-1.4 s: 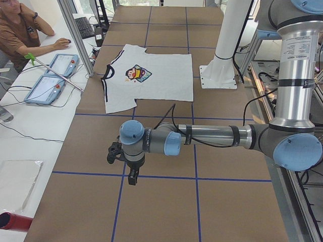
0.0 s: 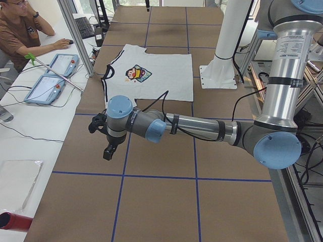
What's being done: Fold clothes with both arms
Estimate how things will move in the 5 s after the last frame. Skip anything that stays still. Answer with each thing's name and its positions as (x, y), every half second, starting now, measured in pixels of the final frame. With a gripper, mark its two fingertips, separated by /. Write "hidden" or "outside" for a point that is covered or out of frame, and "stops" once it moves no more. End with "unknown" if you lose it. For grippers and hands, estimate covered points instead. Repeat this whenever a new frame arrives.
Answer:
left gripper: (107, 160)/(109, 157) (104, 160)/(106, 157) (101, 160)/(103, 157) (99, 159)/(102, 156) (98, 158)/(101, 155) (97, 155)/(99, 152) stops
right gripper: (148, 12)/(148, 10) (141, 24)/(141, 22) (134, 36)/(134, 34) (131, 42)/(131, 39) (129, 45)/(129, 43) (128, 46)/(128, 44) (127, 46)/(127, 44) (127, 46)/(127, 44) (126, 45)/(126, 44) (125, 46)/(125, 45) (124, 47)/(124, 46)

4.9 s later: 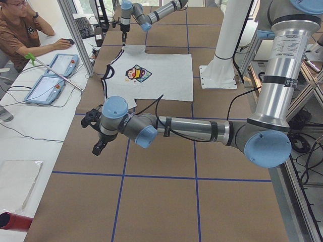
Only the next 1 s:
right gripper: (124, 46)/(124, 45) (123, 52)/(124, 51) (123, 58)/(123, 57)

